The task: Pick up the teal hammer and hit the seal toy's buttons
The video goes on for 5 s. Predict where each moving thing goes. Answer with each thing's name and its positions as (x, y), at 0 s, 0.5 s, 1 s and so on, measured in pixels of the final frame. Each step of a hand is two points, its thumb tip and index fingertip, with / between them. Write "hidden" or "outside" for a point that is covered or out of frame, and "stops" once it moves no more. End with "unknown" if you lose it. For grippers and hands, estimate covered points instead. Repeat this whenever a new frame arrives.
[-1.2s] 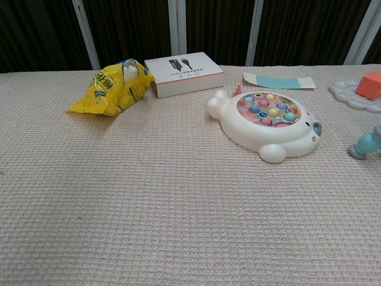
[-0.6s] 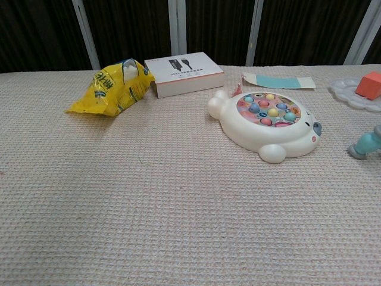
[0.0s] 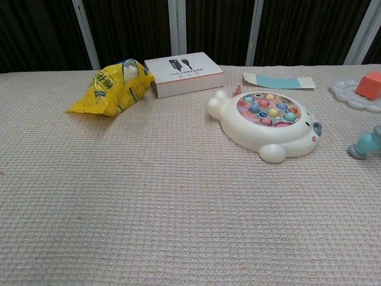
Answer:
teal toy hammer: (376, 144) (376, 144) (376, 143) (376, 143) (376, 143) (375, 141) (371, 131) (343, 105) (309, 84) (304, 89) (306, 97)
five-fingered robot hand: outside (380, 150)/(369, 130) (380, 150)/(364, 136) (380, 149)/(361, 138) (377, 151)/(362, 138) (371, 151)/(362, 136) (367, 138)/(356, 124) (338, 111)/(325, 97) (304, 89)/(289, 74) (297, 93)/(283, 78) (300, 100)/(285, 85)

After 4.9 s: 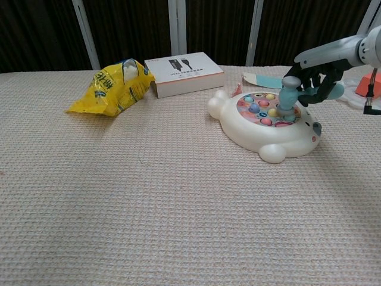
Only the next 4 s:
teal toy hammer: (306, 95) (308, 97) (310, 93) (319, 96) (353, 100) (367, 123) (371, 131) stops
five-fingered robot hand: (299, 98)/(285, 83) (302, 100)/(287, 85) (303, 96)/(289, 81) (312, 99)/(297, 83) (349, 104)/(334, 89) (366, 126)/(349, 116) (372, 132)/(349, 128) (374, 137)/(345, 122) (373, 137)/(343, 114)

